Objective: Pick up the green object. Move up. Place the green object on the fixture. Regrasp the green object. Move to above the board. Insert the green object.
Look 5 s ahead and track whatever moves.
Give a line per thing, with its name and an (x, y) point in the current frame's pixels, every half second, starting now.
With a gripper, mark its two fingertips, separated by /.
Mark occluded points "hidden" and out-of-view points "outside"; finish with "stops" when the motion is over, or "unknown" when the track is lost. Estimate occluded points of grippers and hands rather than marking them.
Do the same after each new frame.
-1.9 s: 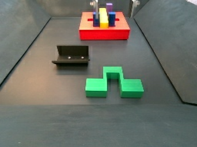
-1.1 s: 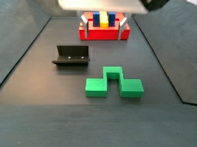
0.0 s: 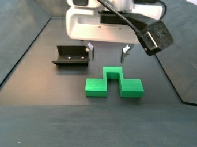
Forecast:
green arch-shaped block: (114, 83) (114, 83) (114, 83) (114, 83) (113, 84) (112, 84) (109, 82) (111, 80) (111, 74) (112, 63) (111, 46)
gripper: (92, 58)/(119, 61) (95, 65)/(121, 67) (97, 68)/(122, 71) (99, 72)/(123, 75) (103, 73)/(118, 74) (104, 73)/(115, 74) (102, 71)/(112, 72) (102, 71)/(113, 72) (102, 60)/(114, 61) (103, 54)/(115, 55) (104, 35)/(117, 36)

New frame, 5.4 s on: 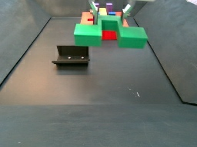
green arch-shaped block: (110, 33) (100, 28) (88, 26) (76, 23) (67, 20) (60, 20) (60, 25) (61, 34) (63, 40) (64, 44) (65, 45)
gripper: (101, 24)/(114, 25) (91, 18)/(104, 20) (80, 16)/(93, 17) (69, 12)/(82, 13) (61, 7)/(74, 8) (56, 6)/(68, 8) (55, 13)/(66, 15) (57, 23)/(68, 24) (60, 31)/(70, 32) (60, 32)/(70, 34) (61, 33)/(71, 34)

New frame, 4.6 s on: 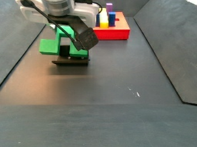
green arch-shaped block: (64, 44) (65, 45) (66, 48) (68, 49) stops
gripper: (60, 32)/(70, 33) (61, 34)/(71, 35) (61, 36)/(71, 37) (62, 36)/(72, 37) (56, 36)/(78, 38) (52, 21)/(77, 23) (52, 12)/(77, 12) (54, 7)/(78, 6) (56, 4)/(81, 2) (55, 2)/outside (52, 9)/(77, 6)

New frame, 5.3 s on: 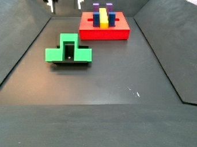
gripper: (54, 13)/(78, 11) (54, 22)/(78, 20) (50, 27)/(73, 25) (53, 32)/(75, 30) (56, 34)/(78, 33) (58, 37)/(80, 36) (59, 39)/(80, 38) (58, 41)/(80, 40) (61, 41)/(75, 40) (65, 40)/(75, 40) (65, 41)/(75, 40)

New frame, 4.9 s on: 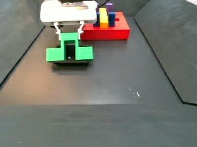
green arch-shaped block: (70, 49) (68, 40) (66, 33) hidden hidden hidden hidden hidden hidden hidden hidden
gripper: (65, 40)/(75, 40) (65, 39)/(75, 39) (59, 15)/(70, 14) outside outside outside outside outside outside outside outside

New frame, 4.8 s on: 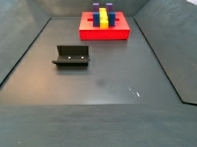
green arch-shaped block: hidden (98, 0) (99, 2) (102, 5) (103, 6) (100, 6) (99, 5) (103, 4) (104, 3) (104, 5) (104, 5)

